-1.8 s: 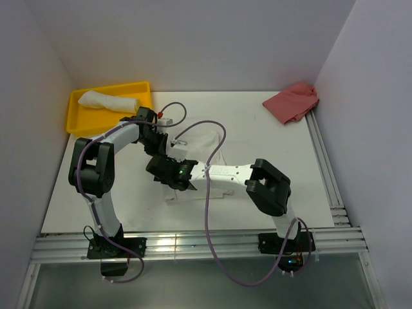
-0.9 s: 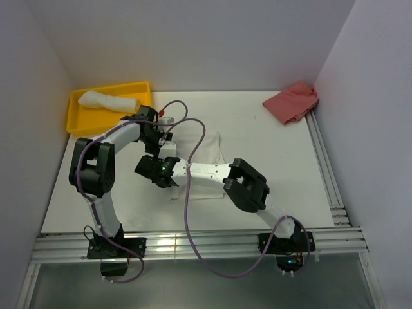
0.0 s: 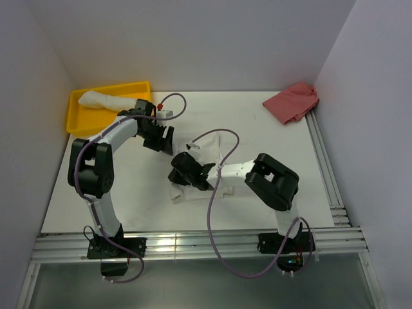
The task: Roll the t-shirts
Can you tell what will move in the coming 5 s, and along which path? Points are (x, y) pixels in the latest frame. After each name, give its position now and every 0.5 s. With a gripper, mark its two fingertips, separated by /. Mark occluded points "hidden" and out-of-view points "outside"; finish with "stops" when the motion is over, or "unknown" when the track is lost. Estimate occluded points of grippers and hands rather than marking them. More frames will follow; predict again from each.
robot's left gripper: (160, 151)/(172, 154) (163, 152)/(175, 154) (171, 158)/(176, 159) stops
robot's right gripper: (170, 177)/(173, 178) (172, 176)/(174, 178) (174, 177)/(177, 181) (167, 174)/(176, 177) (166, 176)/(175, 176) (167, 179)/(176, 179) (158, 174)/(167, 174) (163, 180)/(173, 179) (169, 181)/(179, 181) (171, 180)/(182, 179) (175, 181)/(186, 181)

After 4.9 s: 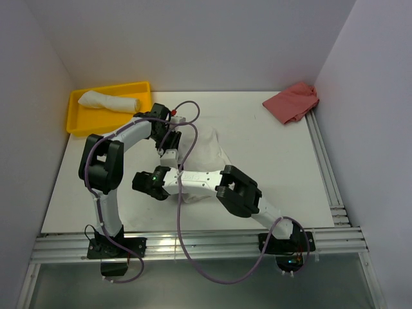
white t-shirt: (202, 165) (202, 164) (202, 164) (193, 167) (188, 169) (187, 169) (187, 168) (187, 168) stops
robot's left gripper: (173, 157)/(177, 158) (173, 155)/(179, 157) (171, 152)/(182, 155) (163, 143)/(175, 146) (161, 152)/(172, 155) (159, 153)/(167, 156) (159, 153)/(168, 155) (160, 152)/(169, 154) (161, 152)/(170, 154) (161, 151)/(171, 154) (162, 139)/(174, 143)
robot's right gripper: (175, 181)/(185, 181) (179, 182)/(190, 181) (186, 182)/(193, 181) (174, 177)/(179, 179) (168, 181)/(172, 184) (173, 179)/(180, 185) (173, 181)/(180, 187) (172, 177)/(184, 182) (154, 165)/(168, 167) (162, 175)/(176, 174) (172, 176)/(181, 175)

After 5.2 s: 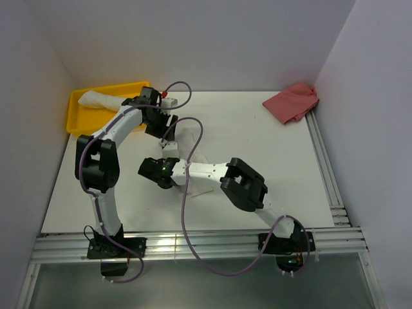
robot's left gripper: (162, 138)/(174, 142) (162, 141)/(174, 145) (161, 150)/(172, 154) (158, 152)/(168, 155) (166, 151)/(176, 155) (169, 150)/(180, 155) (169, 150)/(180, 155) (170, 147)/(183, 153) (171, 133)/(184, 139) (161, 136)/(174, 140) (162, 147)/(174, 151)
robot's right gripper: (176, 175)/(180, 175) (181, 174)/(184, 176) (168, 172)/(171, 174) (168, 168)/(177, 173) (176, 171)/(185, 177) (178, 175)/(190, 181) (167, 165)/(181, 167) (168, 168)/(182, 168) (179, 170)/(185, 170) (180, 166)/(184, 167) (172, 165)/(175, 167)

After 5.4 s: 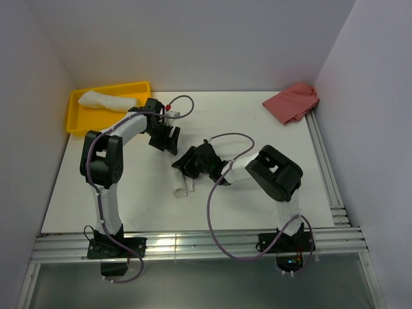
white t-shirt: (181, 163) (181, 163) (183, 162) (184, 162) (183, 162) (183, 162) (181, 161) (181, 159) (184, 155) (186, 122) (151, 88)
robot's left gripper: (165, 151)/(176, 154) (166, 150)/(178, 154) (167, 149)/(179, 153) (167, 145)/(181, 149) (162, 147)/(175, 149) (169, 157)/(180, 157) (174, 157)/(182, 155) (179, 156)/(183, 155) (182, 152)/(186, 151) (184, 118)/(188, 118) (148, 85)/(152, 84)
robot's right gripper: (173, 165)/(180, 171) (174, 162)/(185, 165) (173, 167)/(184, 168) (177, 167)/(185, 169) (178, 167)/(185, 169) (178, 165)/(185, 168) (177, 165)/(183, 168) (177, 164)/(183, 168) (188, 160)/(198, 166) (200, 152)/(210, 158) (204, 158)/(214, 164)

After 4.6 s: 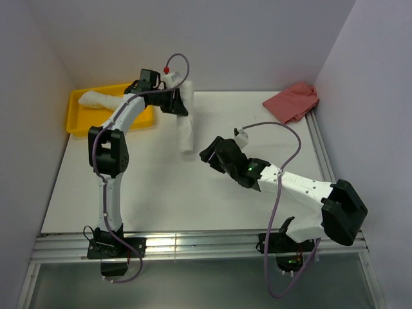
white t-shirt: (186, 117) (145, 86) (124, 97) (120, 105) (115, 109) (111, 112) stops
robot's left gripper: (183, 114)/(187, 114) (144, 85)/(147, 83) (122, 102)/(125, 100) (119, 108)/(122, 105) (112, 112)/(115, 109) (110, 117)/(113, 112) (110, 113)/(112, 109) (110, 117)/(113, 110) (103, 118)/(110, 104) (95, 120)/(105, 106) (91, 107)/(106, 98)
robot's right gripper: (201, 153)/(211, 159) (204, 158)/(215, 164) (204, 162)/(214, 168) (202, 165)/(213, 171) (200, 168)/(211, 173) (197, 168)/(208, 173) (197, 169)/(208, 174) (196, 171)/(207, 175) (192, 170)/(203, 174) (187, 168)/(198, 172) (185, 164)/(196, 168)

